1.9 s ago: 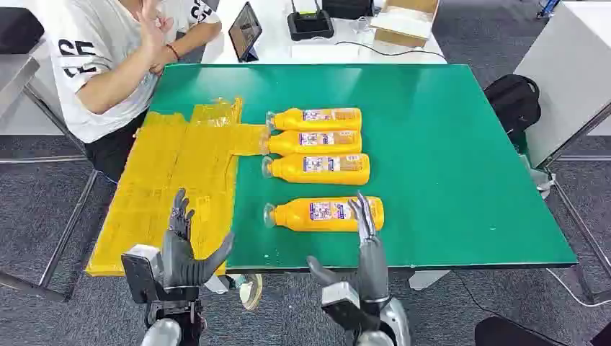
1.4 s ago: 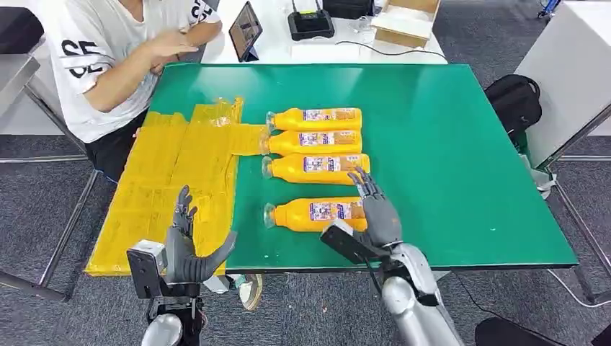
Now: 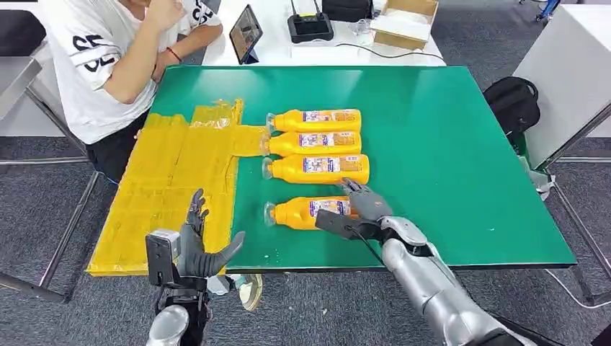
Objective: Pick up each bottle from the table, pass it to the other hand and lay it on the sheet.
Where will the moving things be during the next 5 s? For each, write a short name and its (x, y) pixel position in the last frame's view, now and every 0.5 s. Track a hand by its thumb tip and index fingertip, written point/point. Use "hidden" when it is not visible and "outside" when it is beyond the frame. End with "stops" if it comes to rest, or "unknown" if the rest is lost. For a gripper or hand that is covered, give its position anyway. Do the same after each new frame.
orange detergent bottle: (326, 214) (326, 206) (326, 208) (346, 171) (353, 147) (279, 198) (255, 210) (243, 214) (240, 219) (237, 217) (216, 196)
left robot hand: (243, 231)/(201, 189) (243, 229)/(202, 190) (242, 229)/(200, 191) (244, 228)/(203, 189) (252, 229)/(215, 186) (269, 232)/(234, 181) (279, 239)/(245, 177) (275, 240)/(242, 179) (267, 234)/(247, 190) (265, 228)/(244, 191) (248, 203)/(212, 176)
right robot hand: (342, 225)/(342, 179) (345, 224)/(339, 190) (346, 227)/(340, 192) (356, 203)/(374, 165) (357, 191)/(393, 148) (293, 237)/(314, 189) (271, 255)/(284, 200) (260, 261)/(270, 204) (255, 263)/(263, 208) (251, 265)/(261, 206) (245, 270)/(262, 191)
human hand (seated person's right) on the left: (173, 3)/(183, 7) (199, 40)/(207, 49) (227, 46)/(244, 47) (225, 45)/(241, 46) (224, 44)/(240, 44) (229, 44)/(246, 43) (229, 46)/(246, 48) (226, 46)/(242, 48) (228, 47)/(244, 49) (224, 47)/(239, 49) (223, 46)/(238, 47)

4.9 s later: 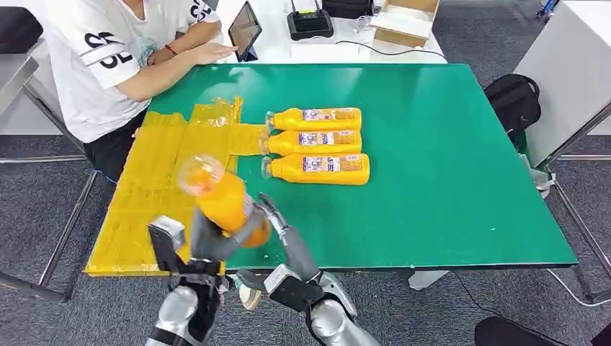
orange detergent bottle: (227, 204) (169, 166) (175, 177) (180, 188) (184, 196) (186, 200) (192, 207) (194, 208) (192, 208) (191, 207) (189, 195)
orange detergent bottle: (318, 169) (318, 169) (318, 169) (318, 169) (318, 169) (318, 169) (318, 169) (318, 169) (333, 195) (348, 221) (348, 223)
orange detergent bottle: (313, 142) (313, 142) (313, 142) (313, 142) (313, 142) (313, 142) (313, 142) (313, 142) (319, 143) (326, 145) (327, 145)
left robot hand: (260, 211)/(227, 181) (200, 170)/(153, 157) (199, 185)/(172, 165) (197, 200)/(191, 173) (198, 213)/(203, 176) (203, 221)/(203, 173) (204, 219)/(204, 171) (187, 177)/(152, 131) (192, 179)/(146, 141) (201, 194)/(152, 163) (203, 205)/(154, 174)
right robot hand: (239, 273)/(260, 194) (268, 257)/(270, 178) (272, 256)/(267, 174) (276, 254)/(264, 171) (277, 253)/(262, 170) (274, 252)/(261, 173) (273, 248)/(258, 176) (271, 250)/(258, 182) (284, 247)/(302, 176) (301, 243)/(349, 169) (318, 238)/(364, 171)
human hand (seated person's right) on the left: (222, 46)/(238, 48) (226, 45)/(242, 46) (226, 43)/(241, 44) (226, 41)/(241, 41) (224, 42)/(240, 43) (222, 48)/(237, 52) (225, 50)/(241, 55) (224, 55)/(237, 62) (271, 133)/(271, 145) (303, 208)/(291, 224) (234, 187)/(222, 201)
second person's hand: outside (601, 302)/(579, 292) (576, 303)/(553, 295) (550, 304)/(528, 297) (546, 311)/(522, 302) (576, 327)/(544, 311) (583, 301)/(550, 285) (604, 319)/(594, 306) outside outside outside

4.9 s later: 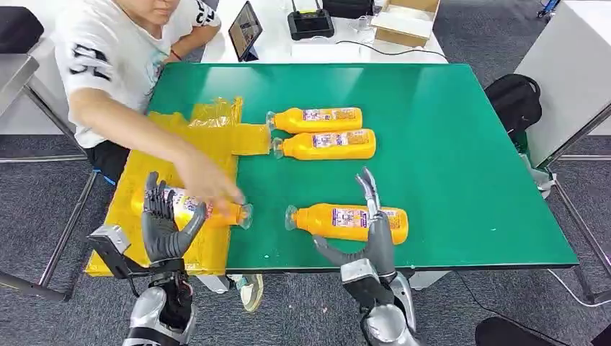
orange detergent bottle: (191, 207) (183, 147) (178, 111) stops
orange detergent bottle: (348, 223) (348, 223) (348, 222) (348, 222) (348, 221) (348, 217) (348, 214) (340, 211) (335, 193) (327, 179) (277, 210)
left robot hand: (203, 204)/(154, 172) (203, 213)/(154, 182) (204, 219)/(155, 188) (206, 220)/(158, 190) (205, 222)/(159, 193) (210, 222)/(169, 196) (216, 223)/(178, 199) (219, 225)/(179, 198) (229, 227)/(187, 192) (254, 232)/(221, 182) (282, 247)/(257, 182)
right robot hand: (315, 238)/(365, 168) (330, 236)/(360, 181) (340, 234)/(357, 188) (343, 233)/(356, 185) (347, 232)/(354, 183) (353, 232)/(354, 188) (359, 232)/(354, 193) (352, 231)/(349, 195) (343, 218)/(355, 182) (331, 213)/(355, 171) (291, 247)/(305, 196)
human hand (seated person's right) on the left: (243, 199)/(229, 213) (202, 138)/(192, 154) (164, 88)/(162, 99) (140, 74)/(147, 76) (139, 113)/(145, 122) (146, 102)/(151, 112) (153, 91)/(158, 101) (156, 85)/(161, 95) (157, 84)/(161, 94) (155, 90)/(158, 101) (148, 103)/(151, 116)

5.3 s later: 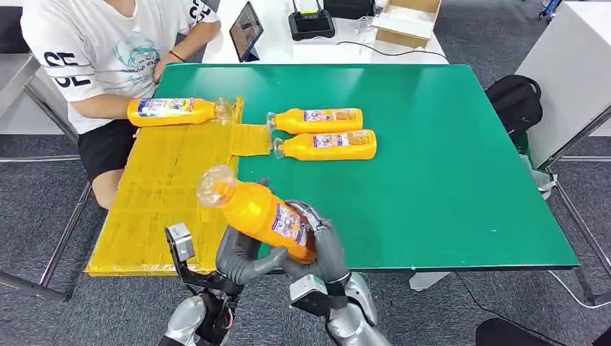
orange detergent bottle: (261, 216) (252, 217) (251, 218) (243, 225) (239, 227) (241, 225) (224, 205) (189, 173) (174, 160) (164, 176) (169, 195)
orange detergent bottle: (327, 145) (327, 145) (327, 145) (327, 145) (347, 206) (349, 218) stops
left robot hand: (284, 249)/(264, 180) (280, 247)/(259, 178) (279, 247)/(258, 179) (266, 239)/(257, 193) (263, 240)/(249, 199) (264, 235)/(244, 198) (255, 214)/(227, 182) (214, 182)/(176, 153) (191, 178)/(168, 139) (176, 192)/(186, 157) (183, 210)/(192, 178)
right robot hand: (281, 258)/(288, 202) (268, 260)/(278, 203) (267, 261)/(277, 203) (259, 267)/(266, 212) (254, 268)/(256, 208) (241, 277)/(260, 204) (263, 269)/(256, 203) (277, 263)/(256, 197) (283, 258)/(260, 189) (289, 252)/(263, 181) (291, 250)/(267, 177)
human hand (seated person's right) on the left: (147, 103)/(150, 116) (149, 98)/(156, 108) (179, 63)/(182, 75) (289, 130)/(303, 146) (307, 194)/(314, 207) (305, 184)/(310, 207) (94, 73)/(101, 83) (106, 170)/(86, 189) (114, 167)/(96, 187) (109, 166)/(96, 188) (114, 168)/(96, 189)
second person's hand: outside outside outside outside outside outside outside (584, 306)/(564, 301) (544, 301)/(518, 291) (533, 304)/(509, 296) (528, 309)/(506, 304)

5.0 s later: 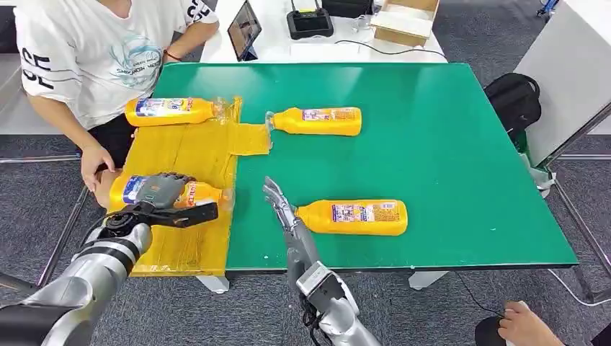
orange detergent bottle: (169, 195) (174, 198) (177, 201) (179, 203) (178, 195) (175, 170) (173, 145) (172, 135) stops
orange detergent bottle: (349, 218) (349, 218) (349, 218) (349, 218) (349, 218) (349, 218) (349, 218) (349, 211) (347, 199) (346, 192) (347, 173)
left robot hand: (183, 210)/(192, 178) (194, 217)/(198, 176) (202, 215)/(200, 172) (197, 186)/(182, 156) (180, 163)/(146, 138) (176, 178)/(132, 149) (172, 192)/(119, 160) (178, 198)/(124, 165) (191, 199)/(142, 165) (200, 200)/(155, 167) (218, 208)/(181, 172)
right robot hand: (291, 250)/(267, 177) (291, 248)/(267, 177) (293, 246)/(270, 178) (283, 249)/(269, 180) (277, 254)/(279, 184) (310, 245)/(318, 183) (344, 236)/(357, 181) (360, 229)/(370, 181) (364, 223)/(367, 181) (365, 219)/(364, 181) (359, 207)/(370, 168)
human hand (seated person's right) on the left: (114, 168)/(96, 189) (88, 179)/(79, 191) (117, 138)/(114, 157) (136, 173)/(118, 204) (129, 176)/(121, 206) (121, 181)/(113, 206) (114, 185)/(105, 206) (112, 188)/(104, 208) (115, 189)/(107, 210) stops
second person's hand: (528, 309)/(506, 304) (556, 320)/(524, 309) (563, 311)/(531, 297) (578, 303)/(553, 291) (592, 316)/(581, 310) outside outside outside outside outside outside

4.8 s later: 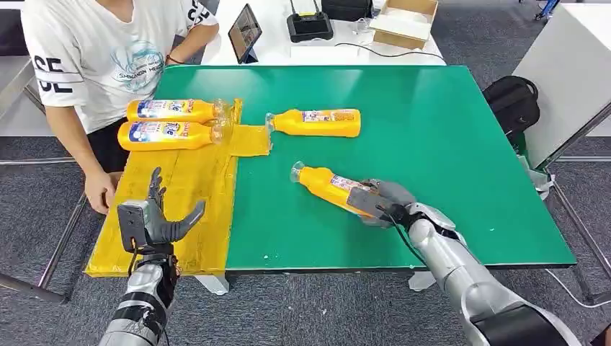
orange detergent bottle: (345, 193) (349, 142) (316, 167) (283, 192) (249, 217) (240, 221) (241, 224) (245, 219) (228, 192) (188, 153) (177, 184)
orange detergent bottle: (316, 121) (316, 121) (320, 155) (324, 189) (327, 223) stops
left robot hand: (203, 201)/(158, 168) (241, 218)/(214, 177) (250, 221)/(228, 173) (259, 225)/(242, 169) (268, 228)/(256, 164) (262, 234)/(249, 172) (263, 235)/(252, 187) (268, 229)/(245, 192) (253, 202)/(214, 171) (211, 167)/(171, 140) (196, 198)/(184, 165)
right robot hand: (363, 220)/(363, 182) (353, 188)/(382, 147) (324, 212)/(350, 168) (295, 236)/(318, 189) (266, 260)/(285, 209) (256, 266)/(271, 216) (254, 268)/(271, 219) (252, 272)/(273, 213) (257, 269)/(274, 197) (266, 253)/(280, 178) (253, 259)/(284, 172)
human hand (seated person's right) on the left: (115, 191)/(107, 212) (116, 188)/(109, 210) (178, 194)/(172, 213) (240, 200)/(235, 215) (302, 205)/(299, 218) (195, 114)/(195, 124) (117, 115)/(106, 132) (119, 160)/(94, 182) (119, 163)/(95, 185) stops
second person's hand: outside outside outside outside outside outside outside outside outside (580, 322)/(551, 309) (549, 319)/(523, 309)

